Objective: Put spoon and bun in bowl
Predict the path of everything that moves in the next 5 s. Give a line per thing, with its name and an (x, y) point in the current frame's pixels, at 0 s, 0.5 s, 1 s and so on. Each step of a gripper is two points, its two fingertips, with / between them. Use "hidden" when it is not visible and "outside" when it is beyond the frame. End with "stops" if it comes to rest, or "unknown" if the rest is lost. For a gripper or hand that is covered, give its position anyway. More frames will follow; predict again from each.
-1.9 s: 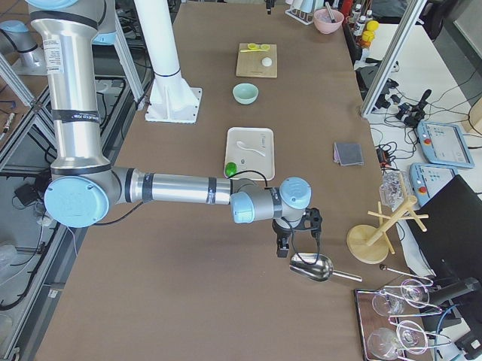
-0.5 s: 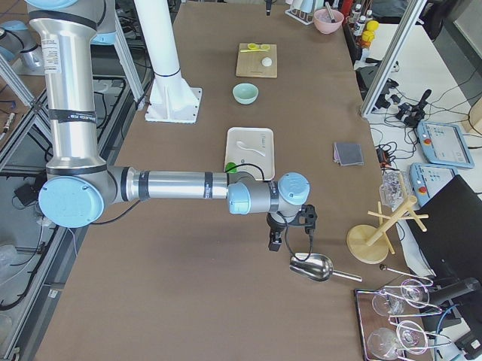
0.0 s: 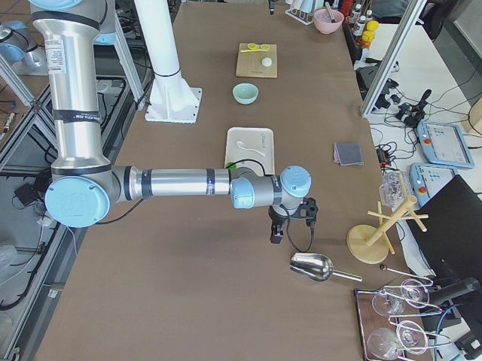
white spoon: (249, 148) (249, 148) hidden (249, 148) (249, 148) (249, 148) (250, 144) (251, 129) (252, 113) (253, 95) (248, 89)
robot's left gripper: (269, 11)/(270, 16) (271, 17)/(273, 22) (272, 25)/(275, 31) (272, 28)/(275, 33) (272, 28)/(275, 33) (272, 28)/(275, 32) (272, 28)/(275, 32) (267, 34)/(271, 39) (259, 49)/(263, 54) (259, 51)/(262, 57) (260, 52)/(262, 58)
robot's right gripper: (274, 215)/(272, 238) (274, 189)/(271, 209) (270, 155)/(264, 171) (262, 147)/(254, 160) (257, 147)/(250, 159) (257, 149)/(253, 157) (256, 148)/(254, 151) (259, 134)/(257, 136) (260, 118)/(258, 120) (259, 95)/(256, 97) (254, 91)/(251, 93)

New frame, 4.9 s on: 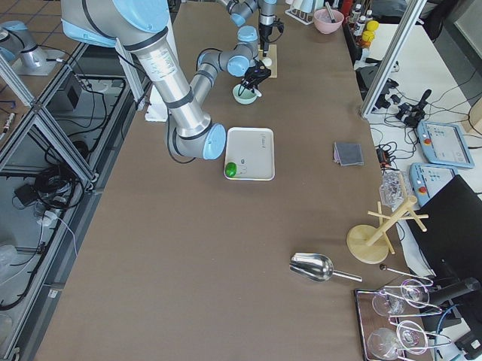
white bun: (267, 62) (267, 62) (267, 62) (268, 62) hidden hidden hidden (250, 92) stops
robot's left gripper: (260, 51)/(262, 58) (260, 53)/(263, 60) (264, 56)/(266, 63) (265, 60)/(267, 65) (267, 63)/(268, 64) (264, 72)/(265, 73) (254, 80)/(254, 81) (250, 77)/(253, 81) (254, 69)/(258, 75) (270, 51)/(270, 59) (278, 26)/(276, 34)
robot's right gripper: (255, 91)/(253, 92) (252, 93)/(250, 95) (262, 88)/(249, 97) (264, 90)/(251, 100) (270, 97)/(257, 106) (276, 110)/(263, 121) (280, 128)/(269, 140) (281, 140)/(271, 154) (285, 149)/(277, 164) (285, 169)/(281, 187) (282, 195)/(281, 215)

